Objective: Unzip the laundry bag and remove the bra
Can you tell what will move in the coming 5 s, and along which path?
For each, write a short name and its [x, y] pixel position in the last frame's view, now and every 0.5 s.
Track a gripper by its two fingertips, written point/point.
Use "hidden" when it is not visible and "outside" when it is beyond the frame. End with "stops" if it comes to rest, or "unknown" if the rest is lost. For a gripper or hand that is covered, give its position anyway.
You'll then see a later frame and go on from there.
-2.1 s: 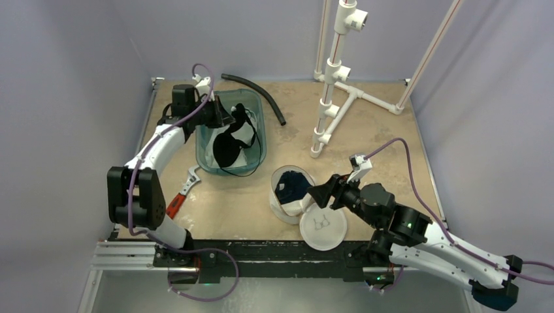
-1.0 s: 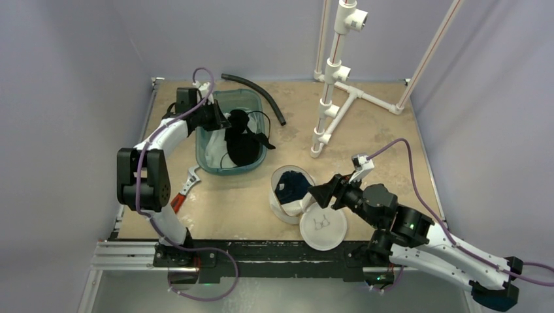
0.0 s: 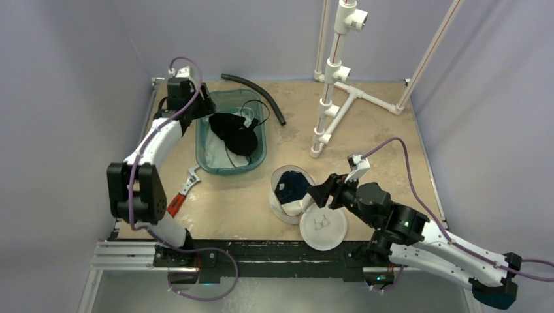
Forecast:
black bra: [235, 133] [235, 133] [236, 131] [236, 130] [236, 129] [236, 129] [237, 129] [237, 129] [234, 125] [229, 123] [233, 128]
robot's left gripper: [200, 111]/[215, 106] [209, 144]/[224, 128] [216, 152]/[227, 137] [220, 145]/[228, 133] [215, 136]/[223, 127] [222, 138]/[227, 132] [224, 136]/[227, 131] [226, 135]/[227, 133] [225, 126]/[226, 126] [222, 110]/[223, 110] [228, 122]/[228, 121]

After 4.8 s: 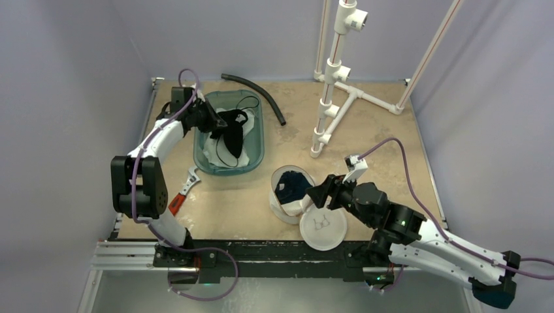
black bra: [232, 131] [236, 120] [237, 138] [240, 137] [240, 137] [239, 135] [230, 124] [222, 126] [217, 122] stops
robot's left gripper: [226, 125]/[227, 125] [229, 95]/[229, 95] [223, 145]/[229, 143] [204, 115]/[224, 109] [218, 127]/[232, 115] [230, 120]/[231, 119] [226, 93]/[227, 93] [222, 114]/[223, 114] [195, 109]/[206, 103] [184, 97]/[204, 89] [202, 130]/[223, 137]

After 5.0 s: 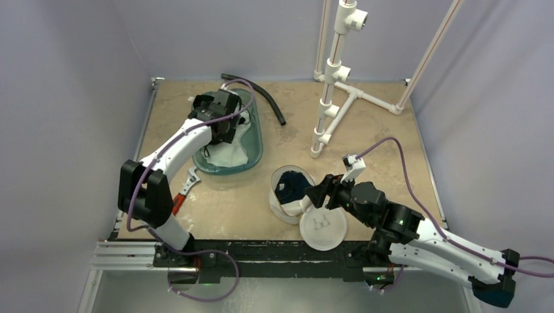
black bra: [214, 121] [214, 119] [214, 119] [214, 119] [219, 125] [223, 132] stops
robot's left gripper: [202, 131]/[222, 137] [211, 139]/[222, 145] [212, 137]/[218, 140] [212, 126]/[213, 126] [224, 135]/[225, 136] [226, 143]/[235, 149] [203, 128]/[233, 126] [243, 162]/[268, 163] [281, 173]/[309, 178] [283, 174]/[309, 177] [286, 178]/[308, 182]

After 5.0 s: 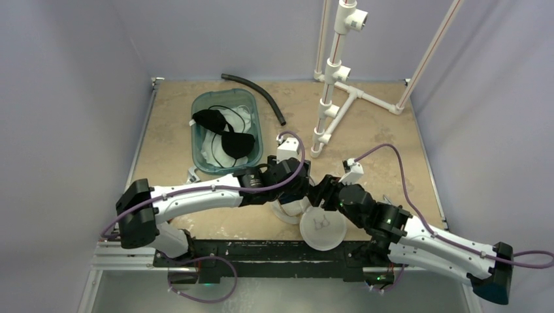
navy lace bra: [293, 187] [293, 187] [293, 186] [294, 185] [296, 185] [298, 184] [300, 173] [291, 168] [281, 155] [256, 167] [245, 187]
robot's left gripper: [286, 178]/[308, 182] [280, 177]/[298, 181] [279, 174]/[293, 176] [286, 175]/[287, 176] [299, 177]/[300, 177] [298, 175]/[299, 175] [308, 145]/[309, 145] [308, 128]/[309, 129] [281, 115]/[282, 116] [262, 133]/[264, 134] [255, 162]/[256, 163]
robot's right gripper: [305, 190]/[318, 191] [306, 189]/[318, 191] [310, 185]/[313, 185] [313, 184]/[313, 184] [316, 186]/[316, 186] [317, 188]/[317, 188] [314, 186]/[322, 188] [310, 181]/[325, 182] [316, 180]/[326, 172] [300, 173]/[309, 164] [284, 190]/[293, 182]

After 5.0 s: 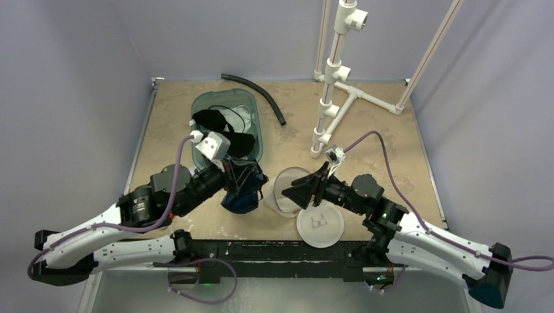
navy lace bra: [244, 188] [262, 178] [259, 181] [263, 208] [267, 211] [267, 209] [266, 209] [265, 208] [279, 163] [280, 156] [280, 153]
robot's left gripper: [256, 162]/[257, 162] [263, 146]/[264, 147] [258, 149]/[259, 151] [265, 182]/[265, 184] [262, 183]/[262, 186] [264, 180]/[264, 182] [264, 179]/[264, 181] [266, 168]/[266, 186] [224, 150]/[235, 190] [266, 139]/[288, 166] [266, 133]/[277, 143]
robot's right gripper: [283, 191]/[291, 183] [269, 182]/[279, 171] [289, 173]/[300, 156] [277, 184]/[283, 163] [287, 194]/[289, 172] [284, 194]/[285, 176] [280, 192]/[281, 180] [276, 190]/[276, 190] [301, 135]/[301, 135] [297, 118]/[297, 118] [301, 122]/[301, 122]

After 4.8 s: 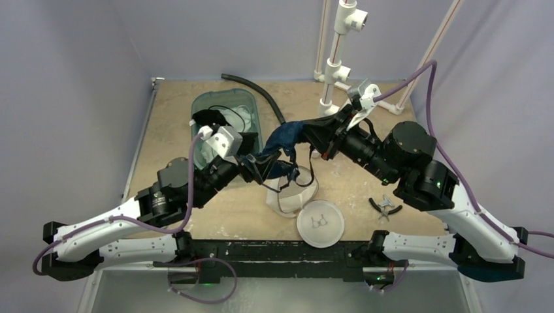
navy lace bra: [281, 150] [272, 159] [243, 165] [234, 201] [267, 194] [275, 179] [282, 171] [293, 165] [302, 156] [299, 128] [258, 130]
robot's left gripper: [261, 134]/[281, 151] [276, 134]/[277, 135] [239, 124]/[240, 126] [216, 160]/[215, 163] [274, 157]/[274, 159] [276, 146]/[276, 148] [271, 131]/[271, 132] [280, 134]/[280, 136] [278, 130]/[285, 156] [210, 136]/[222, 153] [227, 144]/[248, 156]
robot's right gripper: [300, 121]/[300, 121] [290, 146]/[306, 124] [330, 172]/[339, 136] [297, 177]/[302, 136] [310, 170]/[315, 122] [303, 163]/[309, 116] [301, 161]/[309, 111] [293, 151]/[303, 105] [293, 129]/[295, 124] [300, 79]/[300, 79] [262, 104]/[262, 103]

